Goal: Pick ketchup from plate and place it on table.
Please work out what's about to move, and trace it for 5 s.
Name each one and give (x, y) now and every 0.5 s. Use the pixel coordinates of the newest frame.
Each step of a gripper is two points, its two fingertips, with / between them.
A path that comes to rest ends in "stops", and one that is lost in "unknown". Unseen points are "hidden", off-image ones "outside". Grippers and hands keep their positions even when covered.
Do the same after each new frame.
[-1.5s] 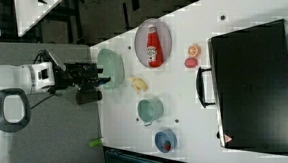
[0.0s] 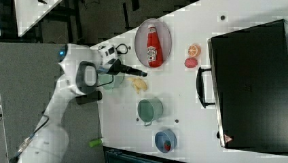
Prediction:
red ketchup bottle: (154, 48) (154, 48) (154, 48) (154, 47) (154, 48) (150, 52) (122, 47) (135, 61) (151, 77) (168, 93) (170, 94)
robot gripper: (147, 75)/(141, 73) (153, 64)/(147, 63) (159, 54)/(153, 53) (163, 47)/(157, 47) (162, 49)/(157, 49) (159, 53)/(154, 52) (133, 49)/(127, 48) (146, 63)/(140, 62) (161, 79)/(156, 78) (177, 95)/(172, 94) (166, 86)/(157, 81)

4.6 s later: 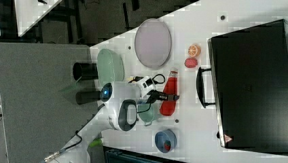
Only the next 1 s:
robot gripper: (179, 97)/(174, 95) (164, 84)/(155, 79) (149, 71)/(136, 62)

